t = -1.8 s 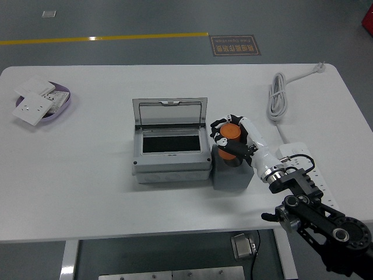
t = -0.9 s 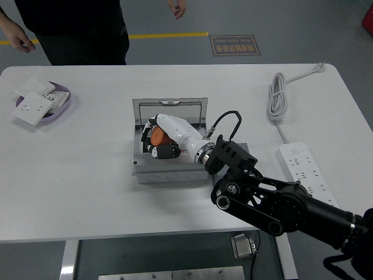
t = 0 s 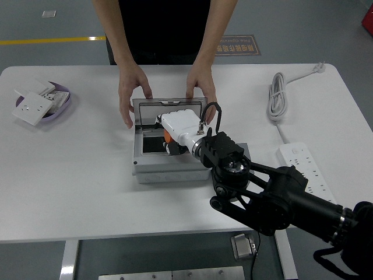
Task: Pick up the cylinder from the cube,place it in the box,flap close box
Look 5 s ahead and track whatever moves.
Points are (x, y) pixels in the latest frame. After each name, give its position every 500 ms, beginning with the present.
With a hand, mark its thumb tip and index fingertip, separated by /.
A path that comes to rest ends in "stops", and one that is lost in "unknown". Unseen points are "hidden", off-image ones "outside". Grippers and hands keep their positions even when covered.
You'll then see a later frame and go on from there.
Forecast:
transparent box lid: (170, 113) (170, 113) (170, 113) (170, 114) (170, 121) (171, 132) (171, 140) stops
white and black robot hand: (164, 145)/(156, 125) (160, 143)/(159, 124) (152, 118)/(154, 102) (148, 94)/(152, 82) (153, 109)/(156, 95) (156, 143)/(158, 123) (165, 140)/(168, 121) (217, 92)/(221, 79) (280, 72)/(287, 62) (293, 71)/(303, 57) (295, 70)/(307, 54)
human hand on the left: (150, 99)/(130, 127) (150, 99)/(132, 129) (150, 100)/(132, 130) (150, 100)/(133, 130) (150, 103)/(132, 131) (148, 103)/(130, 129) (97, 80)/(90, 97) (34, 58)/(41, 61) outside outside outside
human hand on the right: (189, 97)/(208, 123) (191, 97)/(210, 120) (193, 98)/(209, 122) (193, 99)/(207, 124) (194, 100)/(210, 123) (195, 103)/(213, 120) (197, 104)/(212, 119) outside outside outside outside

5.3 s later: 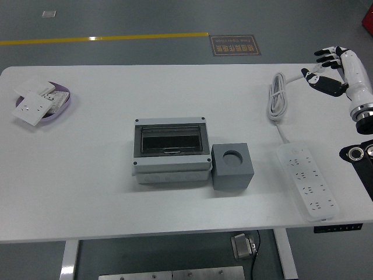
white and black robot hand: (302, 69)/(314, 54) (319, 72)/(333, 59) (311, 77)/(323, 62) (316, 71)/(328, 60) (307, 69)/(316, 59) (306, 69)/(314, 61) (311, 68)/(319, 60) (315, 65)/(322, 58) stops
human hand on the left: outside outside outside outside outside outside outside outside outside (30, 23)/(25, 35) (74, 58)/(71, 67)

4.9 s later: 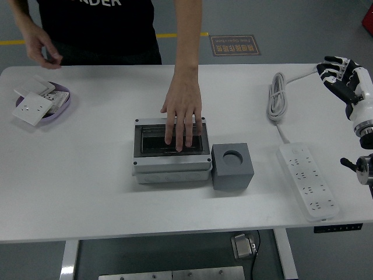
orange cylinder: hidden hidden hidden hidden (227, 149) (236, 157) (237, 164) stops
transparent box lid: (171, 140) (171, 136) (170, 114) stops
gray cube with round hole: (232, 166) (232, 166) (232, 166) (232, 166) (232, 167) (233, 173) (233, 178) stops
white and black robot hand: (318, 65)/(325, 58) (315, 68)/(322, 61) (315, 68)/(321, 60) (314, 66)/(319, 59) (318, 65)/(324, 58) (320, 64)/(325, 57) (313, 71)/(318, 63) (256, 111)/(259, 97) (216, 151)/(218, 135) (208, 160)/(210, 146) (213, 160)/(213, 148)
human hand on the left: (60, 59)/(57, 67) (131, 57)/(126, 65) (135, 64)/(131, 73) (122, 55)/(119, 61) (124, 57)/(119, 64) (109, 57)/(103, 64) (49, 43)/(44, 49) (42, 48)/(38, 58) outside outside outside
human hand on the right: (162, 111)/(168, 143) (168, 117)/(166, 157) (170, 98)/(175, 121) (157, 155)/(136, 148) (220, 135)/(239, 170) (226, 138)/(244, 168) (223, 99)/(247, 99) outside outside outside outside

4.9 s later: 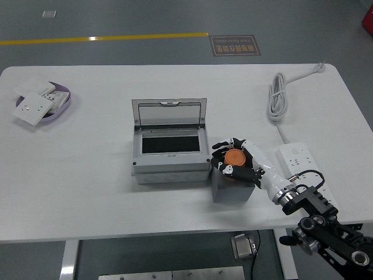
orange cylinder: (234, 164) (234, 164) (223, 144) (181, 135) (164, 140) (171, 140) (172, 145) hidden hidden hidden hidden
transparent box lid: (170, 114) (170, 114) (170, 114) (170, 114) (170, 114) (170, 114) (170, 114) (170, 114) (170, 114) (170, 114) (169, 121)
white and black robot hand: (212, 160)/(212, 148) (216, 159)/(214, 151) (206, 139)/(203, 130) (158, 135)/(154, 129) (142, 147)/(137, 142) (152, 149)/(142, 134) (149, 151)/(147, 133) (151, 132)/(151, 116) (133, 94)/(134, 81) (152, 91)/(154, 79) (160, 115)/(164, 99)
human hand on the left: outside outside outside (50, 37)/(42, 48) (110, 76)/(103, 94) (143, 97)/(129, 124) (148, 100)/(132, 129) (148, 100)/(131, 128) (147, 100)/(132, 129) (147, 100)/(132, 129) (148, 105)/(132, 130)
human hand on the right: outside outside outside outside (195, 79)/(210, 95) (192, 95)/(208, 121) (190, 99)/(207, 127) (191, 98)/(207, 126) (192, 98)/(207, 128) (192, 98)/(207, 128) (194, 102)/(208, 128)

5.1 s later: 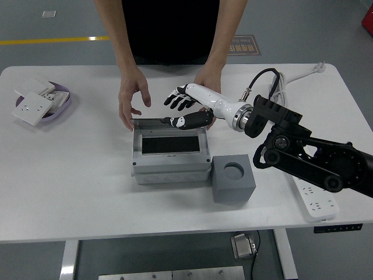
transparent box lid: (169, 123) (170, 143) (174, 146) stops
white and black robot hand: (161, 121)/(164, 104) (163, 155)/(166, 138) (199, 104)/(198, 92) (252, 62)/(253, 52) (304, 62)/(305, 58) (321, 61)/(325, 54) (321, 62)/(329, 51) (321, 60)/(329, 48) (321, 60)/(328, 48) (347, 55)/(356, 43) (354, 52)/(364, 40)
human hand on the left: (149, 106)/(132, 130) (138, 96)/(124, 120) (68, 51)/(74, 61) outside outside outside outside outside outside outside outside
human hand on the right: (194, 103)/(208, 128) (195, 98)/(211, 116) outside outside outside outside outside outside outside outside outside

